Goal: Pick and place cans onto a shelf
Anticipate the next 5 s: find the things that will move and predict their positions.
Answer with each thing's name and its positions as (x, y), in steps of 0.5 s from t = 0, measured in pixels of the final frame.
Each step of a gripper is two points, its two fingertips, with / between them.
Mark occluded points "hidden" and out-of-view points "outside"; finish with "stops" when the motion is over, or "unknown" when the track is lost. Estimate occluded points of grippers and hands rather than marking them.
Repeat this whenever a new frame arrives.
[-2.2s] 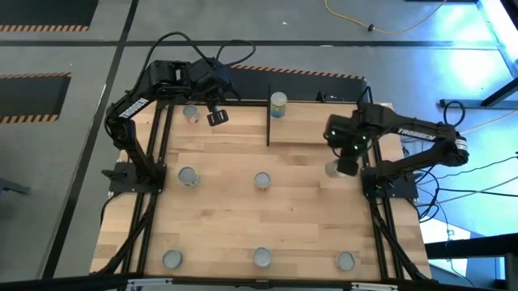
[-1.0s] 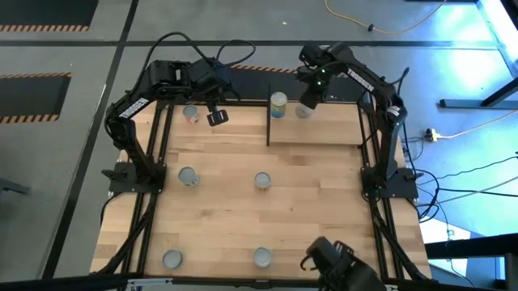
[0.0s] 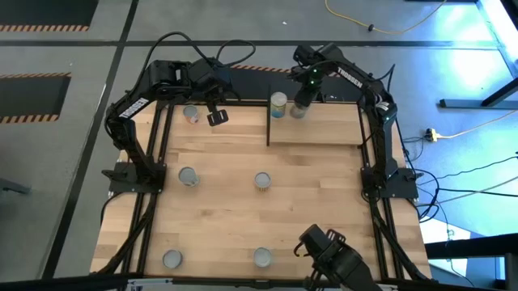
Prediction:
robot's left gripper: (224, 92)/(224, 94) (224, 92)/(224, 94) (224, 92)/(224, 94) (224, 93)/(225, 94) (224, 93)/(225, 94) (230, 108)/(231, 110) (235, 130)/(235, 132) (247, 170)/(247, 175) (263, 228)/(263, 233) (266, 238)/(265, 243) (260, 248)/(260, 253)
robot's right gripper: (307, 97)/(307, 97) (307, 99)/(307, 99) (306, 98)/(306, 97) (304, 94)/(305, 92) (309, 87)/(310, 85) (317, 95)/(317, 95) (326, 105)/(326, 105) (341, 108)/(341, 107) (348, 111)/(348, 110) (351, 111)/(351, 111) (352, 111)/(352, 110)

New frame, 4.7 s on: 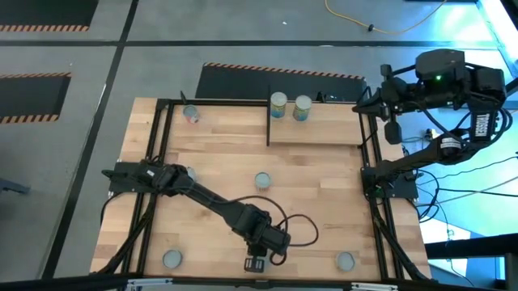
can with pink and teal label: hidden hidden hidden hidden hidden hidden hidden (295, 125) (295, 118) (288, 113) (286, 115)
robot's left gripper: (262, 246)/(261, 251) (261, 247)/(261, 252) (257, 243)/(258, 248) (258, 242)/(258, 246) (258, 240)/(258, 242) (263, 230)/(263, 230) (268, 191)/(268, 191) (280, 128)/(280, 128) (294, 107)/(294, 107) (282, 106)/(282, 106) (283, 105)/(283, 105)
robot's right gripper: (352, 111)/(352, 110) (352, 111)/(352, 110) (352, 111)/(352, 110) (352, 111)/(352, 110) (352, 111)/(352, 110) (352, 111)/(352, 110) (355, 111)/(355, 110) (357, 98)/(357, 97) (351, 88)/(352, 87) (345, 89)/(345, 88) (342, 89)/(343, 89)

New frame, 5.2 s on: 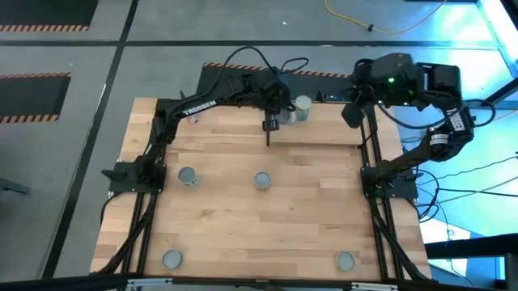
can with pink and teal label: (287, 116) (287, 123) (291, 136) (297, 140) (297, 129) (294, 129) (290, 128) stops
robot's left gripper: (283, 108)/(283, 108) (283, 115)/(283, 115) (290, 129)/(290, 129) (295, 131)/(295, 131) (291, 121)/(291, 121) (286, 121)/(286, 121) (281, 121)/(281, 121) (281, 120)/(283, 121) (293, 123)/(294, 124) (282, 106)/(282, 106) (243, 87)/(243, 87)
robot's right gripper: (339, 93)/(339, 93) (329, 100)/(329, 100) (329, 99)/(329, 98) (329, 99)/(329, 98) (329, 99)/(329, 99) (329, 99)/(329, 99) (329, 99)/(329, 99) (329, 99)/(329, 99) (329, 99)/(329, 99) (326, 110)/(326, 109) (305, 136)/(305, 136)

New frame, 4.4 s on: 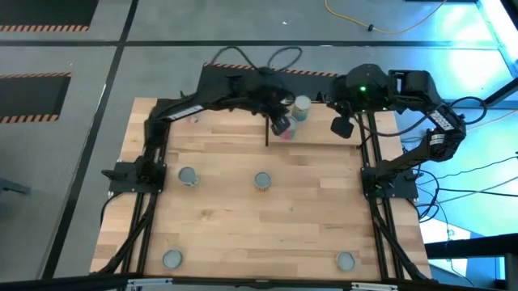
robot's left gripper: (288, 111)/(288, 111) (250, 91)/(250, 91) (230, 75)/(230, 75) (229, 74)/(229, 74) (229, 74)/(229, 74) (229, 74)/(229, 74) (224, 86)/(224, 86) (219, 100)/(221, 103) (219, 137)/(222, 140) (189, 162)/(192, 164) (185, 180)/(188, 182)
robot's right gripper: (327, 106)/(328, 106) (308, 134)/(308, 134) (303, 135)/(303, 135) (297, 130)/(297, 130) (292, 127)/(292, 127) (288, 128)/(288, 128) (293, 122)/(293, 122) (307, 123)/(307, 123) (317, 109)/(317, 109) (325, 106)/(325, 105) (325, 106)/(325, 105)

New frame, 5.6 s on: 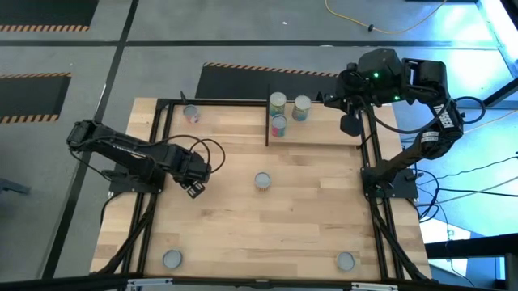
can with pale green label: hidden hidden hidden hidden hidden hidden (235, 158) (271, 154) (278, 169) (282, 177) (283, 176)
robot's left gripper: (187, 179)/(189, 182) (187, 182)/(189, 185) (186, 183)/(188, 185) (185, 183)/(188, 185) (184, 185)/(185, 185) (203, 176)/(203, 176) (232, 160)/(232, 160) (268, 156)/(268, 156) (280, 173)/(280, 173) (279, 179)/(279, 180) (282, 178)/(281, 180)
robot's right gripper: (325, 105)/(325, 105) (325, 105)/(325, 105) (325, 105)/(325, 105) (325, 105)/(325, 105) (325, 105)/(325, 105) (325, 102)/(325, 101) (328, 100)/(328, 99) (338, 98)/(338, 97) stops

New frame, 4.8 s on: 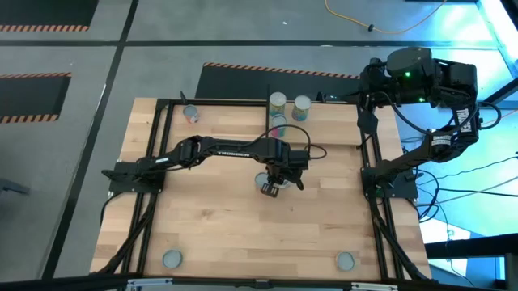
robot's left gripper: (280, 178)/(280, 180) (283, 172)/(282, 175) (275, 156)/(275, 160) (235, 128)/(235, 131) (214, 117)/(214, 120) stops
robot's right gripper: (340, 99)/(340, 99) (340, 99)/(340, 98) (334, 106)/(334, 106) (318, 132)/(318, 131) (296, 148)/(298, 145) (287, 161)/(289, 159) (285, 160)/(287, 157) (286, 163)/(287, 160) (285, 164)/(287, 162) (286, 170)/(287, 167) (284, 162)/(284, 162)

